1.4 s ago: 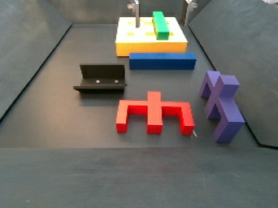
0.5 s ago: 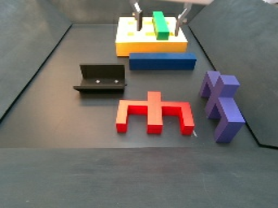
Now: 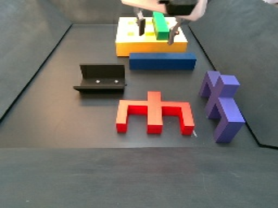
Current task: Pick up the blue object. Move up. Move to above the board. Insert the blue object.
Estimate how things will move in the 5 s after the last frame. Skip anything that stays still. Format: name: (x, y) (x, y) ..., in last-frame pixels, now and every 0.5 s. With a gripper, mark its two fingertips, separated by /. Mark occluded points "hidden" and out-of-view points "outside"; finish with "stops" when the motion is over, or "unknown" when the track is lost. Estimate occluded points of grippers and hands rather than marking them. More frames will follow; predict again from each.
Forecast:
blue rectangular bar: (162, 61) (162, 61) (162, 61) (162, 61) (162, 61) (162, 61) (163, 63) (163, 62) (164, 63) (161, 62) (162, 42)
gripper: (142, 34)/(168, 43) (148, 43)/(168, 54) (155, 43)/(167, 57) (162, 46)/(168, 59) (161, 50)/(165, 62) (162, 55)/(166, 68) (164, 60)/(165, 66) (163, 59)/(165, 64) (164, 59)/(166, 65) (161, 58)/(163, 64) (163, 39)/(165, 44)

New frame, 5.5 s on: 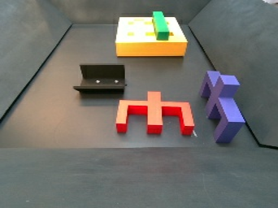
blue rectangular bar: hidden hidden hidden hidden hidden hidden hidden hidden (140, 12) (140, 19) (140, 25)
gripper: outside outside outside outside outside outside outside outside (133, 6)/(144, 6) (133, 19)/(143, 20) (134, 21)/(144, 22)

